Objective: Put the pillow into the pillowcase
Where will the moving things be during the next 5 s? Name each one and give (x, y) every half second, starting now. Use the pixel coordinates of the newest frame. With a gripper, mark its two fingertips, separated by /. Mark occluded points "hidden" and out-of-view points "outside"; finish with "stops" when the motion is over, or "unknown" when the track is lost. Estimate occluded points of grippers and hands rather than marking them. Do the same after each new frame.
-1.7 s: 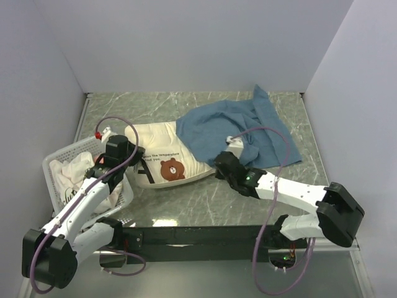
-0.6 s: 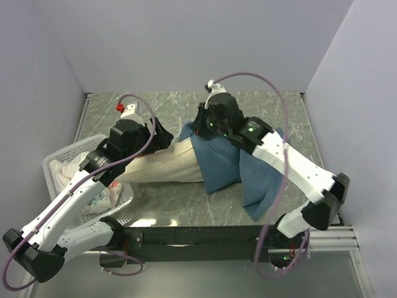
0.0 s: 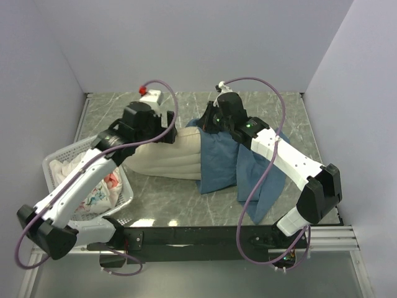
cream pillow with bear print: (175, 155) (176, 154) (177, 152) (178, 151) (178, 150) (178, 151) (176, 155) (177, 155) (181, 155) (184, 155) (188, 158)
blue pillowcase: (241, 166) (241, 166) (242, 165) (241, 163) (241, 160) (242, 157) (239, 155) (239, 155) (243, 153) (246, 152) (241, 164)
robot's left gripper: (154, 128)/(176, 131) (176, 132)/(176, 132) (181, 127)/(181, 127) (182, 126)/(182, 126) (186, 121)/(186, 121) (156, 108)/(176, 101) (129, 158)/(145, 144) (136, 161)/(149, 147) (153, 154)/(154, 154) (155, 154)/(155, 154) (164, 147)/(164, 147)
robot's right gripper: (197, 124)/(197, 124) (195, 121)/(198, 121) (201, 124)/(220, 123) (207, 138)/(209, 138) (191, 157)/(191, 157) (206, 137)/(206, 137) (205, 138)/(205, 138) (195, 143)/(212, 141) (202, 155)/(216, 152) (200, 128)/(200, 128) (176, 124)/(176, 124)

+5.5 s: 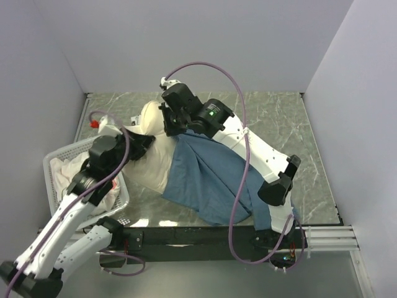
cream pillow with bear print: (169, 156) (174, 145) (205, 158) (221, 165) (196, 176) (191, 178) (191, 178) (194, 179) (206, 180) (205, 165) (206, 162)
blue pillowcase: (222, 180) (234, 170) (266, 169) (280, 162) (249, 171) (248, 170) (248, 171) (250, 174) (258, 160) (254, 146) (247, 145)
robot's left gripper: (154, 137)/(154, 137) (134, 120)/(151, 109) (105, 108)/(119, 95) (140, 144)/(147, 134) (160, 164)/(173, 154) (141, 172)/(154, 157) (154, 183)/(166, 172) (168, 172)/(168, 172) (171, 177)/(188, 173) (160, 148)/(180, 146) (166, 162)/(186, 160)
robot's right gripper: (165, 130)/(165, 130) (209, 105)/(209, 105) (244, 107)/(244, 107) (252, 109)/(252, 109) (198, 129)/(207, 128) (197, 184)/(214, 178) (200, 193)/(202, 192) (185, 190)/(185, 190) (207, 118)/(207, 118) (190, 136)/(190, 136) (184, 130)/(196, 129)

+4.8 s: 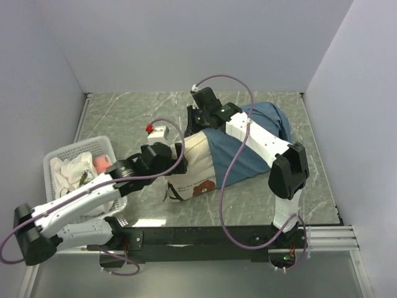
cream pillow with bear print: (205, 162) (207, 162) (208, 163) (202, 162) (190, 160) (186, 149) (193, 149) (196, 155) (196, 155) (196, 138) (185, 112)
blue pillowcase: (246, 143) (249, 149) (248, 144) (243, 142) (230, 146) (218, 135) (221, 129) (225, 135) (223, 134) (221, 124) (207, 88)
robot's left gripper: (164, 162)/(186, 162) (177, 157)/(179, 157) (176, 160)/(178, 159) (174, 158)/(177, 157) (167, 149)/(169, 147) (147, 127)/(149, 125) (162, 154)/(173, 141) (161, 182)/(176, 172) (180, 183)/(187, 178) (199, 151)/(199, 151) (195, 125)/(195, 125)
robot's right gripper: (187, 132)/(190, 132) (206, 122)/(227, 122) (207, 151)/(228, 146) (218, 151)/(218, 151) (186, 152)/(186, 152) (168, 153)/(168, 153) (195, 156)/(195, 156) (199, 157)/(199, 157) (200, 170)/(213, 165) (185, 132)/(185, 132) (193, 112)/(193, 112)

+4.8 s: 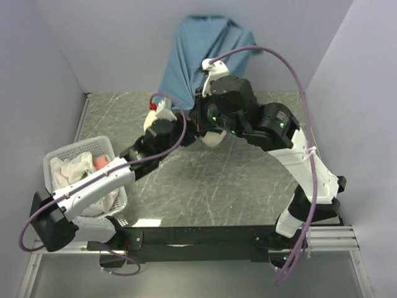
cream pillow with bear print: (189, 109) (175, 118) (190, 118) (226, 129) (243, 134) (222, 125) (212, 119) (221, 118) (269, 136) (281, 147) (272, 153)
blue pillowcase: (206, 68) (209, 130) (217, 160) (226, 163) (227, 162) (222, 163) (220, 165) (222, 166) (233, 160) (230, 153) (219, 145)
robot's left gripper: (204, 127)/(204, 127) (174, 129)/(174, 129) (181, 104)/(181, 104) (255, 136)/(255, 136) (264, 146)/(279, 150) (238, 121)/(257, 122) (221, 112)/(238, 110) (204, 109)/(225, 105) (176, 113)/(196, 105) (220, 114)/(240, 110) (224, 151)/(230, 152)
robot's right gripper: (189, 115)/(189, 115) (194, 114)/(194, 114) (203, 118)/(203, 118) (243, 154)/(243, 154) (243, 148)/(243, 148) (249, 147)/(249, 147) (256, 156)/(256, 156) (254, 167)/(254, 167) (259, 169)/(259, 169) (261, 148)/(261, 148) (232, 171)/(232, 171)

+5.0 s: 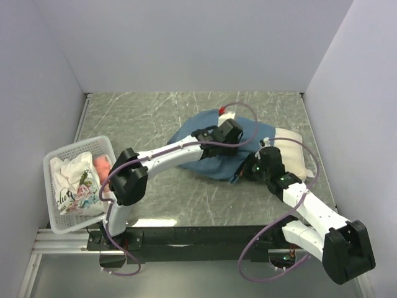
cream pillow with bear print: (273, 153) (250, 155) (250, 155) (250, 155) (248, 153) (234, 141) (230, 133) (228, 116) (226, 100) (220, 94) (222, 112)
blue pillowcase: (220, 145) (206, 148) (203, 149) (200, 150) (198, 150) (186, 159) (185, 165) (213, 166) (228, 157) (228, 137) (252, 126)
robot's left gripper: (225, 149)/(235, 149) (194, 151)/(194, 151) (188, 135)/(207, 134) (221, 132)/(240, 137) (225, 148)/(225, 148) (202, 141)/(202, 141) (200, 141)/(200, 141) (198, 128)/(198, 128) (187, 110)/(187, 110) (180, 86)/(182, 85) (178, 43)/(178, 43)
robot's right gripper: (232, 170)/(232, 170) (224, 181)/(224, 181) (220, 180)/(220, 180) (220, 179)/(220, 179) (224, 179)/(224, 179) (229, 171)/(229, 172) (236, 165)/(236, 165) (247, 141)/(247, 141) (271, 93)/(272, 93) (255, 75)/(255, 75) (290, 50)/(290, 50)

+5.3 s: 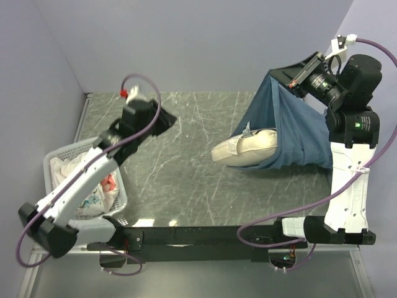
cream pillow with bear print: (256, 148) (196, 115) (200, 129) (207, 133) (202, 133) (199, 134) (199, 129) (204, 108) (215, 87) (214, 78) hidden
blue pillowcase: (288, 129) (252, 137) (262, 138) (265, 134) (259, 137) (257, 138) (257, 139) (248, 138) (219, 129) (227, 95) (233, 92)
robot's left gripper: (171, 121)/(176, 117) (171, 154)/(180, 146) (179, 142)/(185, 134) (186, 154)/(191, 146) (183, 157)/(189, 149) (182, 153)/(187, 146) (185, 147)/(188, 143) (171, 64)/(171, 64) (188, 46)/(188, 46) (173, 27)/(173, 27) (225, 59)/(225, 59)
robot's right gripper: (270, 71)/(270, 71) (246, 76)/(246, 76) (232, 83)/(232, 83) (229, 85)/(229, 85) (221, 87)/(221, 87) (218, 88)/(218, 88) (217, 91)/(217, 91) (235, 74)/(235, 74) (256, 53)/(256, 53) (271, 48)/(271, 48) (320, 25)/(320, 25)

